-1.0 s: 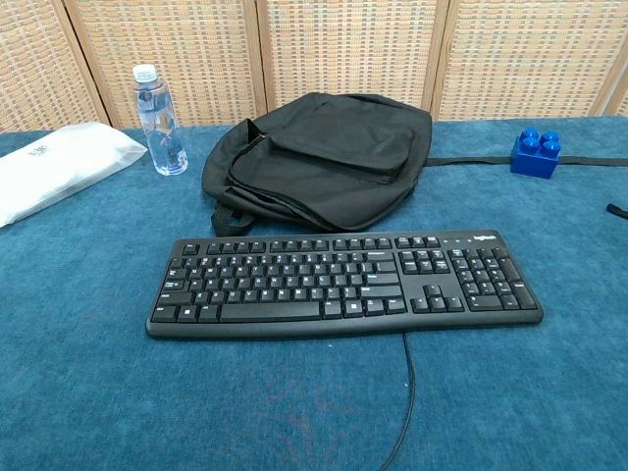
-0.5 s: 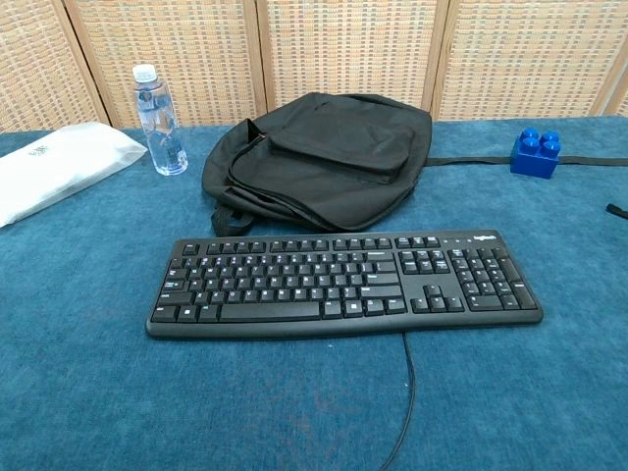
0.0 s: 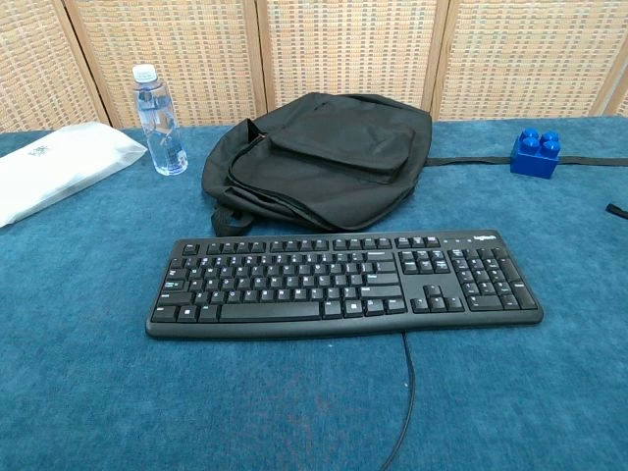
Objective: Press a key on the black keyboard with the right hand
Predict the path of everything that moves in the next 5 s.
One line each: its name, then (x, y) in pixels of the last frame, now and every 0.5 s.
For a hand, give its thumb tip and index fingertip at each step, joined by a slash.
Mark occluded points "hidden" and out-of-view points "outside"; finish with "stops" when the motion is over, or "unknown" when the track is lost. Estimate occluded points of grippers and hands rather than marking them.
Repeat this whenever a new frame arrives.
white and black robot hand: outside outside (616, 230)/(578, 155) (570, 293)/(495, 232) (530, 310)/(464, 254) (523, 304)/(461, 253) (525, 303)/(465, 255) (525, 306)/(465, 260) (520, 317)/(459, 263) (520, 316)/(459, 262) (550, 253)/(490, 196)

